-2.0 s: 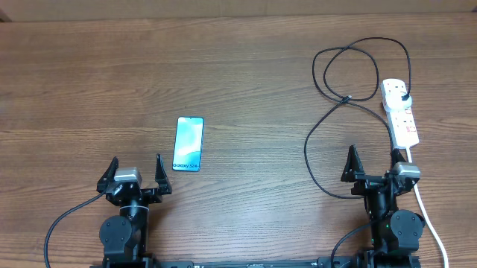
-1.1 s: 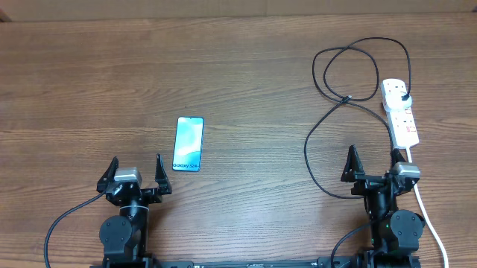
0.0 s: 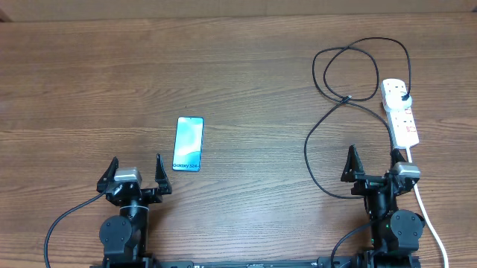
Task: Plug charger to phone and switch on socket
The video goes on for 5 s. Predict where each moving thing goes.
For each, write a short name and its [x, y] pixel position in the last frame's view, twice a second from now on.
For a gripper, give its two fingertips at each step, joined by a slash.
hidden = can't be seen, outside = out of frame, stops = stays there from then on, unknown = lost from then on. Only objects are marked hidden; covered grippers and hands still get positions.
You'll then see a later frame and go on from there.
robot's left gripper: [117, 159]/[157, 156] [118, 159]/[158, 156] [133, 162]/[172, 165] [139, 141]/[177, 144] [164, 138]/[201, 140] [170, 143]/[203, 145] [171, 141]/[204, 143] [173, 137]/[205, 138] [172, 140]/[204, 139] [173, 141]/[205, 141] [171, 145]/[203, 146]

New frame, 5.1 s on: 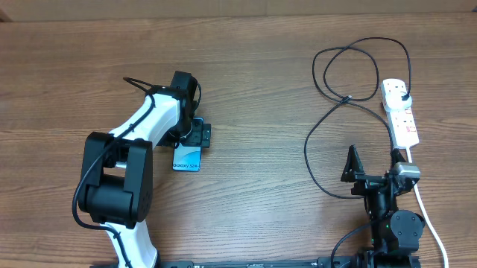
blue-screen Galaxy phone: [188, 144] [187, 144] [193, 148] [213, 145] [233, 141] [249, 137] [252, 130] [254, 122] stops
robot's left gripper: [171, 145]/[203, 146] [174, 145]/[200, 145] [183, 149]/[208, 148] [213, 153]/[233, 148] [231, 150]/[246, 143] [249, 139]/[255, 127] [253, 131]/[255, 118] [253, 129]/[257, 110] stops

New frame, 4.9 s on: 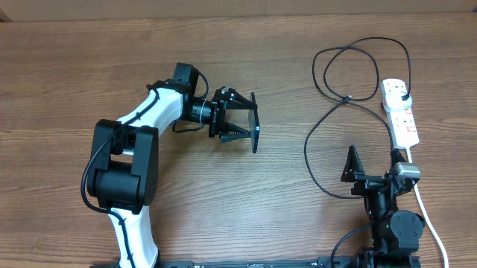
robot's left gripper: [253, 131]/[257, 107] [253, 131]/[257, 107] [253, 131]/[257, 107] [253, 131]/[257, 107] [253, 131]/[257, 107] [253, 129]/[257, 106] [253, 129]/[257, 106] [253, 129]/[257, 106] [253, 129]/[257, 106] [252, 130]/[256, 103] [243, 118]/[245, 90]
robot's right gripper: [353, 147]/[393, 150] [347, 147]/[381, 149] [323, 161]/[337, 157] [329, 140]/[350, 154] [318, 110]/[343, 128] [285, 132]/[312, 137] [247, 152]/[281, 143] [243, 136]/[266, 133] [252, 131]/[258, 130] [258, 130]/[258, 130] [275, 132]/[275, 132]

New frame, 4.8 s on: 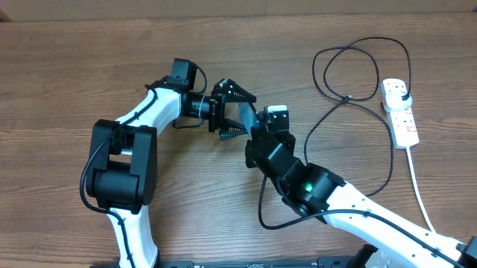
blue-screen Galaxy phone: [250, 125] [277, 124] [269, 132] [248, 136] [231, 139] [231, 138] [230, 137] [229, 136] [227, 139] [224, 143] [223, 144]
robot's left gripper: [251, 127]/[255, 98] [221, 112]/[219, 94] [194, 165]/[190, 149] [196, 169]/[190, 143] [223, 157]/[225, 128] [231, 141]/[231, 122] [232, 135]/[232, 129] [231, 133]/[231, 132] [224, 144]/[224, 143] stops
robot's right gripper: [257, 131]/[258, 131] [279, 132]/[279, 132] [271, 137]/[271, 137] [249, 140]/[249, 140] [237, 150]/[237, 150] [239, 146]/[239, 146] [238, 141]/[238, 141] [248, 145]/[250, 156] [314, 107]/[325, 124] [328, 106]/[339, 117] [328, 104]/[336, 112]

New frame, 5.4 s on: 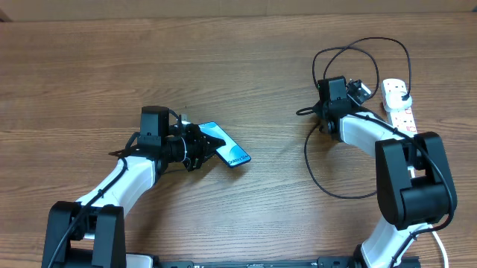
blue-screen Galaxy phone: [223, 144] [226, 146] [233, 137] [240, 125] stops
black charger cable plug: hidden hidden hidden [265, 170] [245, 169] [246, 166] stops
robot's left gripper: [223, 143]/[223, 143] [225, 144]/[226, 144] [236, 133]/[236, 133] [244, 126]/[244, 125] stops
robot's right gripper: [332, 106]/[338, 112] [333, 115]/[333, 115] [296, 166]/[296, 166] [259, 194]/[259, 194] [247, 188]/[247, 188] [248, 184]/[248, 184] stops

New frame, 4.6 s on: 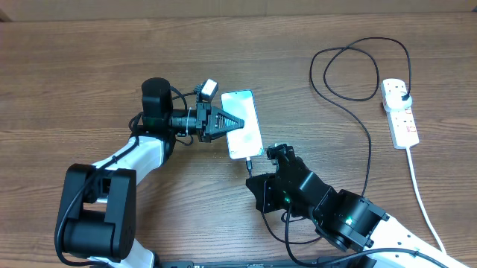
blue-screen Galaxy phone: [242, 124] [241, 124] [241, 124] [240, 121] [242, 121] [244, 122] [247, 123] [244, 121] [244, 121] [247, 136] [248, 138]
black charger cable plug: [249, 164] [247, 163] [246, 162] [246, 159] [248, 161] [250, 162] [253, 163] [251, 161] [252, 161] [254, 172] [249, 173]
robot's left gripper: [244, 124]/[244, 124] [243, 124]/[243, 124] [243, 123]/[243, 123] [242, 121]/[242, 121] [249, 128]/[249, 128] [249, 124]/[249, 124] [249, 124]/[249, 124] [247, 122]/[247, 122] [247, 122]/[247, 122] [259, 140]/[260, 140] [248, 129]/[248, 129]
robot's right gripper: [250, 182]/[250, 182] [247, 181]/[247, 181] [247, 178]/[247, 178] [247, 174]/[247, 174] [242, 176]/[252, 173] [244, 184]/[259, 179] [251, 176]/[251, 176] [247, 168]/[247, 168] [238, 171]/[256, 164] [264, 186]/[299, 172] [265, 184]/[301, 173]

